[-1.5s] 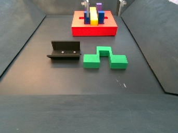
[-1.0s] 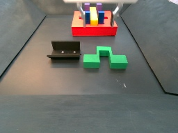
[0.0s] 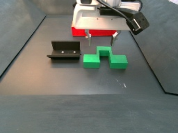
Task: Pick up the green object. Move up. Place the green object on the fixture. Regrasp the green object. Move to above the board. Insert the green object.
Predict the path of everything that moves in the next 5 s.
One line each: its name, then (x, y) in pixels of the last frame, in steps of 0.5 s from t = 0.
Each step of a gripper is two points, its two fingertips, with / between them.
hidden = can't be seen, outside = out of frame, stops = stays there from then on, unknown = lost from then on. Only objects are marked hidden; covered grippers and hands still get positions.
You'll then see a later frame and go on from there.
green arch-shaped block: (105, 58) (105, 58) (105, 58) (105, 58) (105, 58) (108, 58) (108, 59) (108, 57) (109, 51) stops
gripper: (90, 44)/(110, 45) (93, 44)/(112, 45) (93, 46)/(112, 47) (94, 49)/(112, 50) (94, 51)/(112, 51) (100, 51)/(108, 51) (99, 51)/(107, 51) (99, 52)/(108, 52) (100, 43)/(109, 43) stops

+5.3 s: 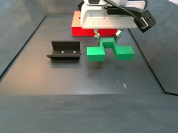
green arch-shaped block: (110, 51) (110, 51) (106, 43) (100, 31) (90, 19) (78, 16) (72, 17) (67, 29) (62, 39) (58, 44) (57, 46)
gripper: (101, 43)/(110, 43) (101, 43)/(110, 43) (100, 40)/(109, 40) (91, 22)/(101, 21) (82, 7)/(93, 7) (72, 1)/(84, 2) (66, 4)/(77, 5) (61, 17)/(72, 18) (55, 26)/(65, 26) (51, 34)/(61, 34) (53, 34)/(62, 35)

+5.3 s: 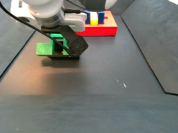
gripper: (53, 34)/(63, 35) (48, 34)/(68, 35) (49, 35)/(69, 36) (51, 36)/(71, 37) (53, 38)/(72, 37) (52, 37)/(72, 36) (44, 24)/(65, 24) (45, 14)/(66, 15) (42, 11)/(64, 14) (36, 12)/(59, 14) (35, 14)/(58, 15)

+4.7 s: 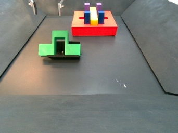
green arch-shaped block: (60, 45) (60, 45) (60, 45) (60, 45) (60, 45) (60, 45) (59, 45) (59, 45) (58, 44) (58, 43) (58, 42)
gripper: (35, 13)/(58, 14) (36, 16)/(59, 17) (38, 19)/(61, 20) (42, 20)/(64, 20) (47, 25)/(67, 24) (49, 31)/(69, 30) (49, 37)/(68, 36) (48, 38)/(67, 36) (54, 37)/(63, 37) (54, 36)/(63, 35) (54, 35)/(62, 34)

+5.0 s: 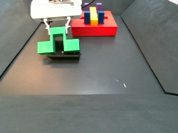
green arch-shaped block: (58, 42) (54, 28) (47, 0) hidden hidden hidden hidden hidden hidden hidden (94, 0)
gripper: (54, 35)/(62, 34) (50, 24)/(59, 24) outside outside outside outside outside outside outside outside outside

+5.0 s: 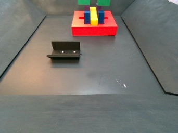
green arch-shaped block: (94, 0) (95, 2) (96, 4) (97, 5) (96, 5) (94, 6) (94, 10) stops
gripper: outside outside outside outside outside outside (90, 2)/(97, 2) stops

